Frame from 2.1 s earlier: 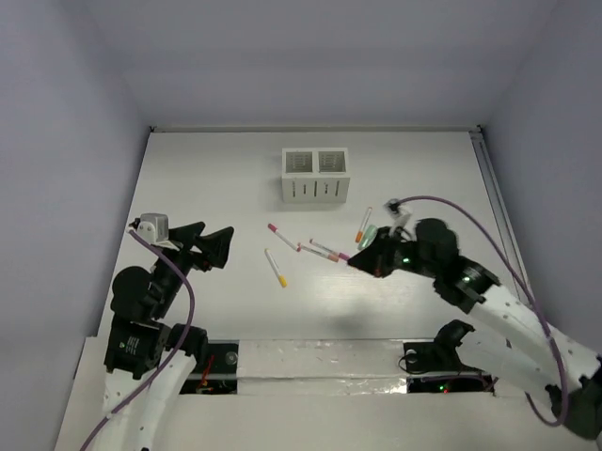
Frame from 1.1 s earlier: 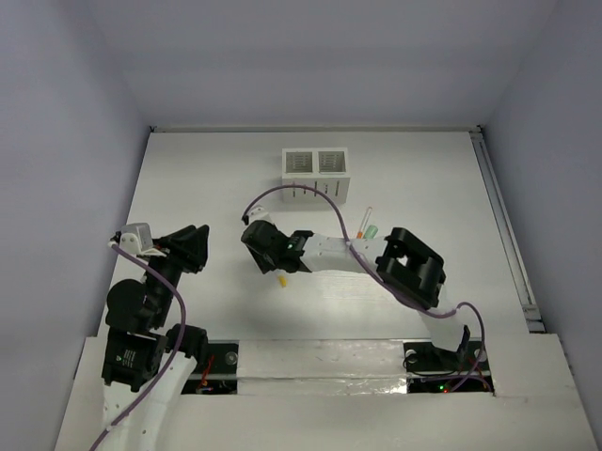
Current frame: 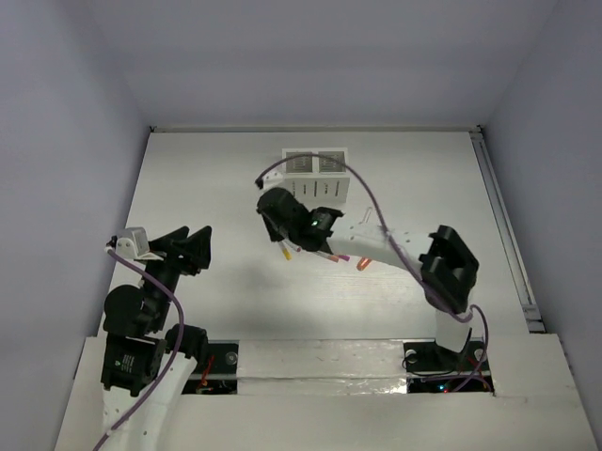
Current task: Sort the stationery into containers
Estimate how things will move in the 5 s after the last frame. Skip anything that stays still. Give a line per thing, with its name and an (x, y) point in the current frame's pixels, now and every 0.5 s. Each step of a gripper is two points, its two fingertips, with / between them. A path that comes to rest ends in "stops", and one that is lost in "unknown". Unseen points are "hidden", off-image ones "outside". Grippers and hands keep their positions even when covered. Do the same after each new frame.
yellow-capped white marker: (281, 241) (300, 145) (300, 148) (302, 161) (305, 168) (305, 168) (305, 168) (305, 168) hidden (305, 168) (305, 168)
pink-capped white marker: (284, 238) (284, 238) (284, 238) (284, 238) (284, 238) (284, 238) (283, 237) (279, 217) (284, 157) (304, 139) (301, 152)
left gripper: (188, 227)/(211, 227) (191, 228)/(214, 229) (213, 221)/(235, 223) (222, 216)/(242, 218) (222, 209)/(238, 212) (220, 208)/(227, 210) stops
right gripper: (276, 241)/(283, 239) (295, 146)/(303, 146) (294, 150)/(303, 150) (296, 161)/(305, 162) (293, 188)/(305, 189) (277, 252)/(292, 243) (279, 249)/(291, 242) (279, 227)/(285, 224) (286, 172)/(292, 172) (303, 156)/(309, 157) (303, 166)/(310, 167)

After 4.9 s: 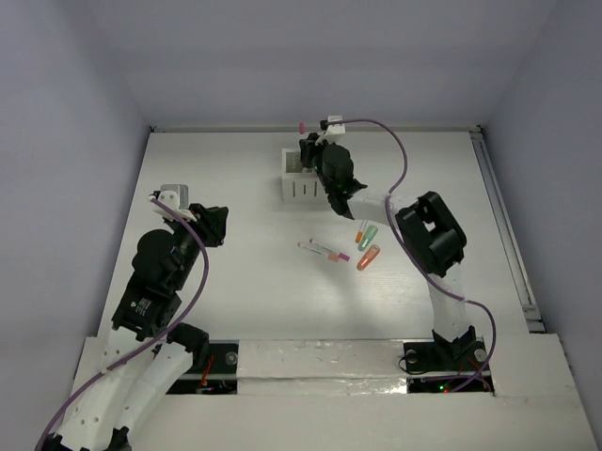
pink-capped white marker: (303, 147) (295, 175) stops
orange-capped white marker: (364, 225) (364, 225) (364, 225) hidden (364, 225) (366, 224) (351, 202) (315, 156) (298, 148) (297, 152) (295, 171)
left gripper: (218, 208)/(227, 210) (219, 208)/(228, 210) (220, 208)/(229, 210) (221, 208)/(230, 210) (221, 208)/(230, 210) (221, 208)/(230, 210) (227, 208)/(240, 213) (239, 210)/(260, 221) stops
right gripper: (302, 163)/(308, 164) (309, 175)/(317, 176) (323, 216)/(335, 215) (337, 240)/(351, 238) (355, 227)/(369, 228) (360, 221)/(371, 222) (347, 201)/(354, 202) (313, 161)/(320, 163) (297, 157)/(304, 158) (297, 160)/(304, 160) (291, 170)/(305, 171)

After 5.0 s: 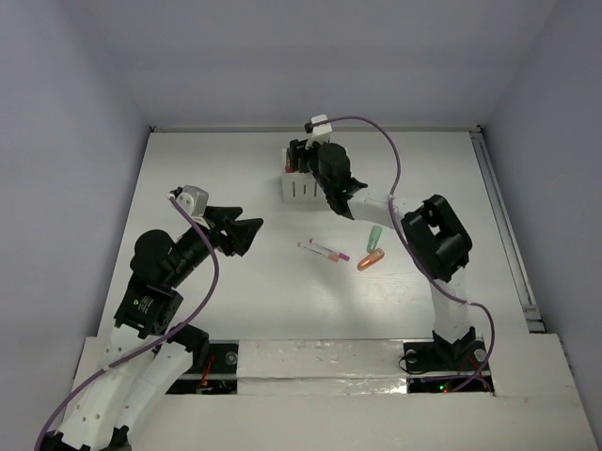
purple-capped white marker: (329, 250) (329, 250) (329, 250) (329, 250) (319, 237) (284, 197) (251, 242) (225, 267) (209, 288) hidden (200, 300)
left gripper: (242, 210)/(262, 221) (243, 210)/(260, 218) (245, 210)/(257, 216) (245, 210)/(257, 216) (240, 210)/(254, 214) (223, 208)/(249, 211) (217, 208)/(244, 211) (193, 202)/(217, 205) (182, 202)/(207, 203) stops
right gripper: (291, 170)/(305, 171) (324, 208)/(335, 206) (323, 245)/(336, 241) (323, 249)/(332, 245) (320, 235)/(326, 232) (308, 191)/(314, 191) (289, 190)/(296, 189) (248, 249)/(263, 241) (228, 282)/(242, 270) (214, 305)/(226, 293) (208, 313)/(219, 301)

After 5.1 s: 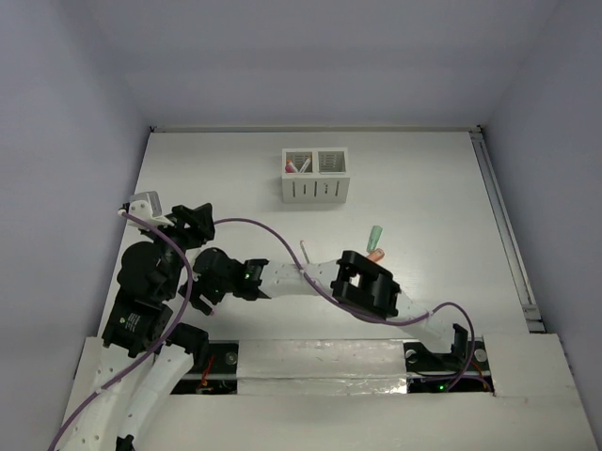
purple-capped white marker: (200, 300) hidden hidden hidden (283, 179) (292, 152) (296, 147) (299, 159) (301, 166) stops
left gripper: (182, 207)/(211, 204) (182, 207)/(212, 205) (184, 207)/(213, 205) (186, 206)/(216, 205) (188, 206)/(218, 205) (191, 205)/(221, 205) (193, 204)/(223, 205) (193, 204)/(223, 205) (193, 205)/(222, 205) (202, 205)/(216, 205) (207, 205)/(215, 206)
right gripper: (208, 313)/(219, 301) (208, 304)/(214, 302) (246, 282)/(252, 280) (278, 250)/(285, 248) (288, 202)/(295, 200) (294, 175)/(301, 174) (298, 170)/(304, 169) (297, 174)/(307, 175) (305, 173)/(316, 174) (305, 230)/(319, 227) (306, 258)/(317, 254)

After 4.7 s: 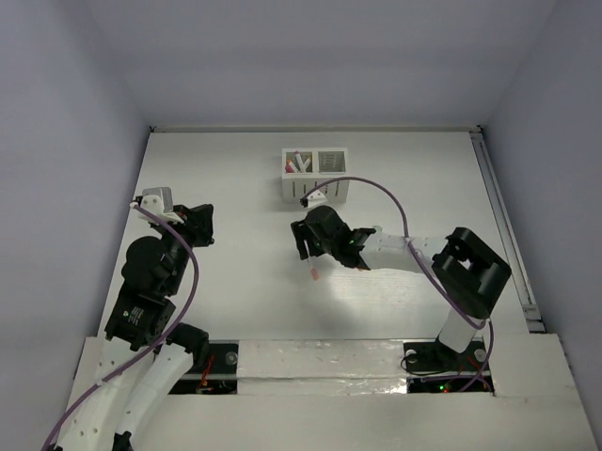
peach-capped white marker: (309, 260) (314, 258) (310, 234) (302, 184) (299, 152) (303, 159) (306, 163) stops
translucent green mini cutter: (374, 239) hidden hidden hidden (374, 239) (374, 239) (374, 239) (374, 239) (374, 239) (362, 232) (347, 196)
right gripper: (303, 259)/(318, 254) (308, 257)/(317, 254) (306, 235)/(313, 233) (299, 190)/(306, 190) (294, 159)/(302, 159) (297, 161)/(307, 163) (345, 193)/(355, 198) (373, 225)/(386, 231) (365, 233)/(383, 237) (354, 228)/(368, 229) (342, 193)/(352, 195)

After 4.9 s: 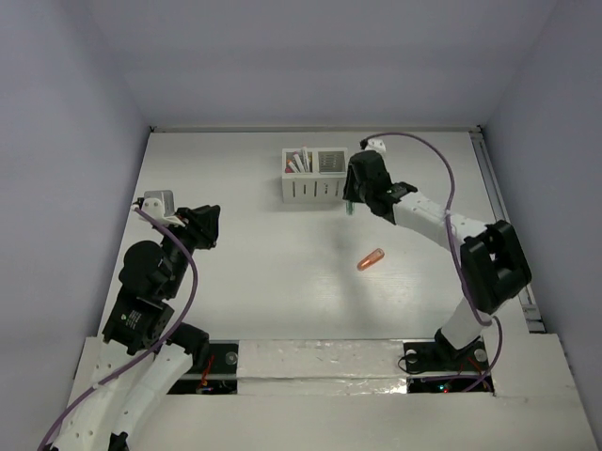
translucent green mini cutter: (350, 200) (341, 185) (331, 170) hidden hidden hidden hidden hidden hidden hidden hidden
translucent orange mini cutter: (371, 259) (371, 259) (371, 259) (371, 259) (371, 259) (369, 258) (360, 242) (345, 199) (330, 156) (328, 155) hidden
right gripper: (345, 198)/(355, 200) (334, 180)/(346, 183) (323, 162)/(338, 166) (359, 210)/(371, 214) (360, 256)/(377, 259) (357, 257)/(372, 260) (355, 240)/(366, 242) (340, 198)/(351, 201) (324, 159)/(335, 162) (321, 157)/(333, 160) (342, 163)/(352, 166)

